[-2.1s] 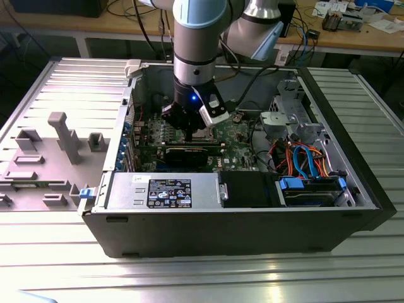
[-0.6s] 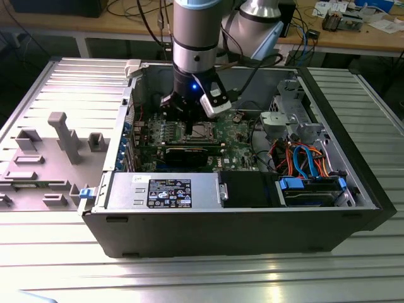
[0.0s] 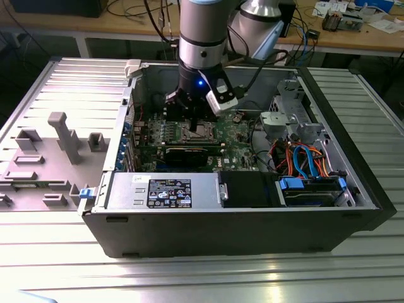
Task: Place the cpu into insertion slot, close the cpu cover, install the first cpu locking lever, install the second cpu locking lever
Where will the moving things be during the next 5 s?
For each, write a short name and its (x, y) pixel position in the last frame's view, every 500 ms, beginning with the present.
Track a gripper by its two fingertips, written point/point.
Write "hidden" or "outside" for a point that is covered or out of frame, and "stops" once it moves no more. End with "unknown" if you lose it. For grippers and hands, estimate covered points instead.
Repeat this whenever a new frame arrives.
gripper: (192, 129)/(192, 129) (194, 130)/(194, 130) (193, 132)/(193, 132) (191, 132)/(191, 132) (191, 131)/(191, 131) (191, 131)/(191, 131) (190, 131)/(189, 131) (189, 133)/(188, 133) (188, 135)/(188, 135) (188, 137)/(188, 137) (187, 138)/(187, 138)

